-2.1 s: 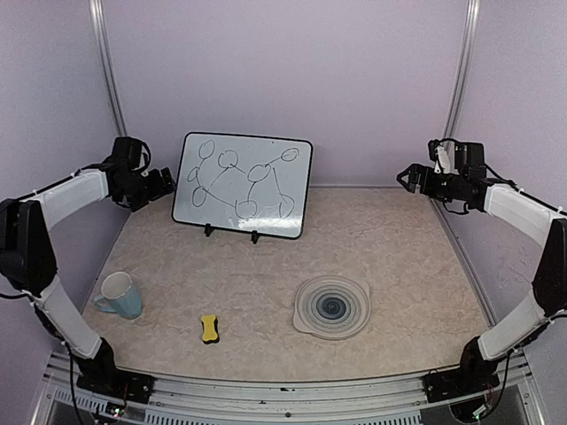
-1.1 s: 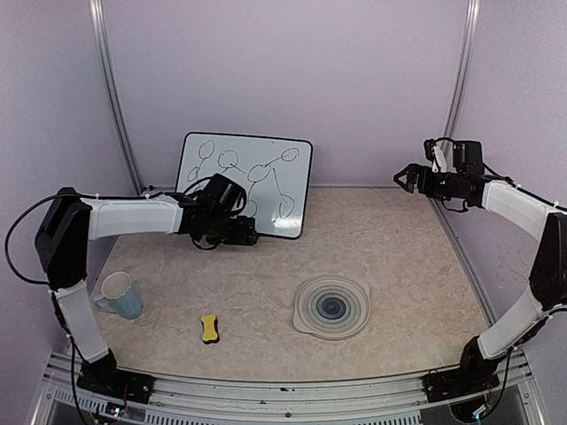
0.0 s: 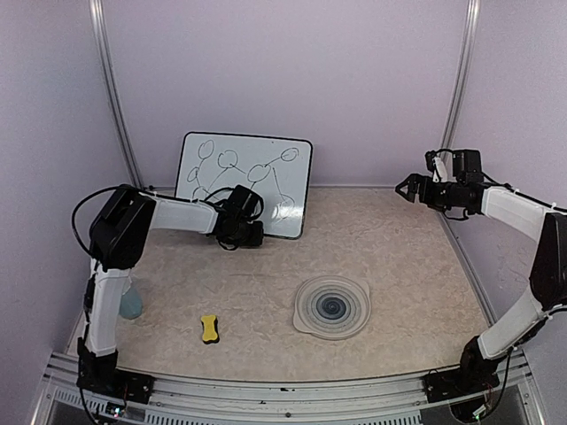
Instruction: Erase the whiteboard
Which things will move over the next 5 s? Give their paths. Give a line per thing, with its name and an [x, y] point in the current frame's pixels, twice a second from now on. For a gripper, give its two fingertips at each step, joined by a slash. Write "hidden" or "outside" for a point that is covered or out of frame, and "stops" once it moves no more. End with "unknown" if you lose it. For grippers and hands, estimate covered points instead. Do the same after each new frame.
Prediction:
whiteboard with black frame: [243, 184] [242, 185] [242, 200] [259, 228] [304, 247] [337, 260] [345, 262] [345, 262] [344, 262] [342, 262] [337, 263]
round plate with spiral pattern: [331, 307] [331, 307] [331, 307] [338, 310] [361, 319] [377, 326] stops
robot's left gripper: [250, 239]/[259, 239] [258, 237]/[261, 237] [239, 259]/[242, 260] [241, 301]/[244, 303] [266, 323]/[268, 325] [299, 319]/[300, 322] [275, 299]/[287, 327] [210, 246]/[240, 255] [182, 267]/[212, 257] [194, 312]/[222, 305] [197, 327]/[219, 322]
robot's right gripper: [397, 189]/[420, 197] [398, 189]/[420, 197] [399, 191]/[421, 200] [401, 192]/[424, 200] [401, 193]/[422, 200] [407, 193]/[428, 201] [409, 178]/[427, 188] [387, 186]/[399, 196] [373, 211]/[380, 216] [368, 220]/[369, 221] [360, 222]/[361, 223]

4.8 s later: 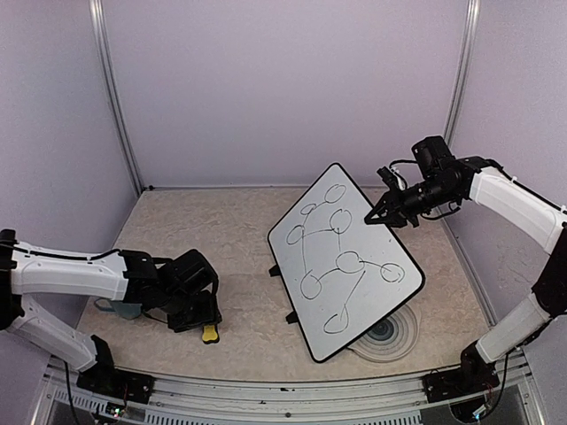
whiteboard with black frame: [340, 262] [329, 264] [326, 264] [318, 264] [315, 263] [315, 263] [311, 262] stops
yellow and black eraser: [210, 328] [210, 328] [210, 328] [210, 327] [213, 316] [251, 217] [282, 192] [296, 192] [285, 193] [300, 188] [293, 190]
robot's left gripper: [197, 324]/[220, 318] [202, 332]/[218, 329] [204, 324]/[221, 323] [207, 323]/[216, 323] [212, 314]/[213, 314] [246, 202]/[248, 202] [282, 187]/[283, 187] [300, 191]/[301, 191] [278, 192]/[279, 192] [315, 178]/[316, 178] [274, 192]/[275, 192]
robot's right gripper: [365, 221]/[366, 222] [353, 223]/[354, 224] [350, 224]/[351, 224] [345, 223]/[346, 224] [335, 222]/[339, 225] [334, 209]/[344, 215] [333, 213]/[334, 214] stops

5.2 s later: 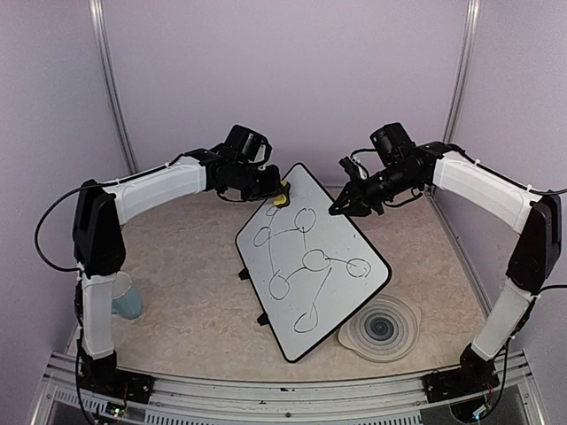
yellow and black eraser: [281, 194] [291, 195] [276, 204] [290, 202] [302, 198] [272, 206] [273, 210] [274, 215] [277, 221] [265, 231] [261, 233]
robot's left gripper: [281, 192]/[283, 192] [291, 192]/[292, 191] [274, 203]/[275, 203] [292, 196]/[294, 196] [302, 196]/[304, 195] [267, 210]/[268, 209] [271, 209]/[272, 208] [269, 217]/[270, 217] [271, 221]/[272, 220] [268, 230]/[269, 230] [252, 237]/[253, 236]

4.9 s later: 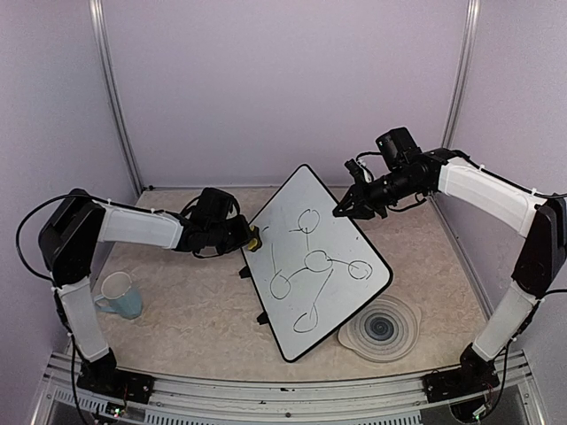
yellow and black eraser: [253, 238] [272, 223] [264, 224] [299, 224] [311, 216] [295, 213] [309, 221] [294, 230] [318, 226] [288, 236] [327, 238]
robot's left gripper: [251, 238]/[252, 237] [279, 217]/[280, 216] [263, 223]/[264, 223] [312, 220]/[313, 220] [303, 212]/[304, 212] [304, 206]/[305, 206] [297, 221]/[299, 220] [302, 226]/[304, 225] [317, 223]/[318, 223] [281, 233]/[283, 233] [330, 234]/[332, 234]

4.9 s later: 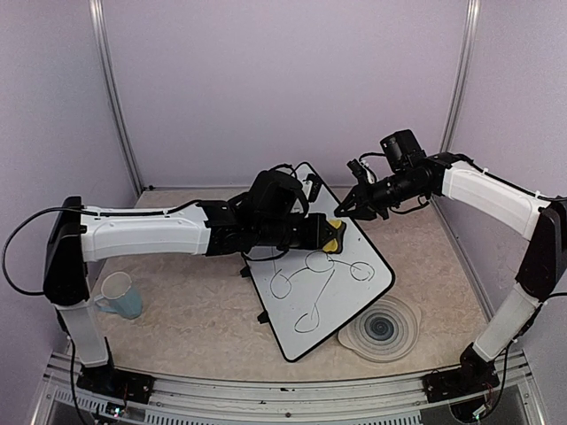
whiteboard with black frame: [313, 261] [313, 261] [312, 260] [312, 260] [312, 260] [317, 253] [319, 252] stops
yellow and black eraser: [334, 236] [280, 252] [258, 249] [276, 252] [273, 258] [274, 247] [271, 253] [277, 255] [284, 262] [299, 256] [273, 260]
robot's left gripper: [332, 234]/[333, 234] [278, 250]/[279, 250] [257, 246]/[259, 246] [276, 252]/[277, 251] [269, 262]/[270, 261] [276, 244]/[277, 244] [267, 255]/[268, 255] [274, 252]/[275, 251] [283, 259]/[284, 259] [299, 252]/[300, 252] [269, 259]/[270, 258]
robot's right gripper: [336, 214]/[337, 215] [336, 214]/[337, 215] [335, 213]/[336, 214] [335, 213]/[336, 214] [335, 213]/[336, 214] [341, 206]/[342, 207] [335, 203]/[345, 209] [343, 225]/[351, 230] [345, 227]/[346, 228] stops

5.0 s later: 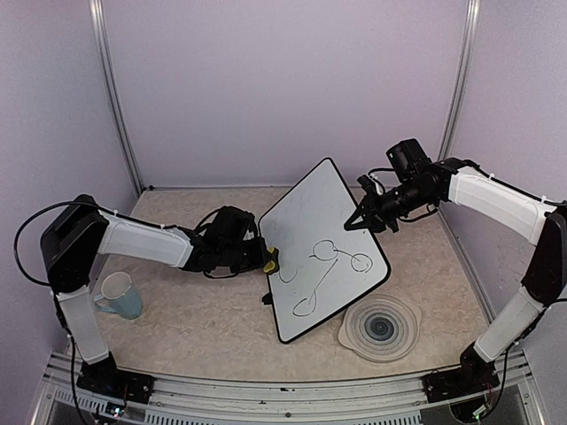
yellow and black eraser: [270, 260] [297, 268] [275, 277] [288, 276] [278, 284] [300, 278] [324, 279] [319, 278] [313, 280] [313, 284] [313, 286]
robot's left gripper: [269, 259]/[270, 258] [296, 267]/[297, 266] [272, 275]/[272, 275] [288, 274]/[288, 274] [274, 281]/[274, 280] [302, 273]/[302, 273] [328, 276]/[328, 276] [318, 274]/[336, 280] [300, 267]/[318, 271] [312, 282]/[321, 284] [314, 284]/[319, 286]

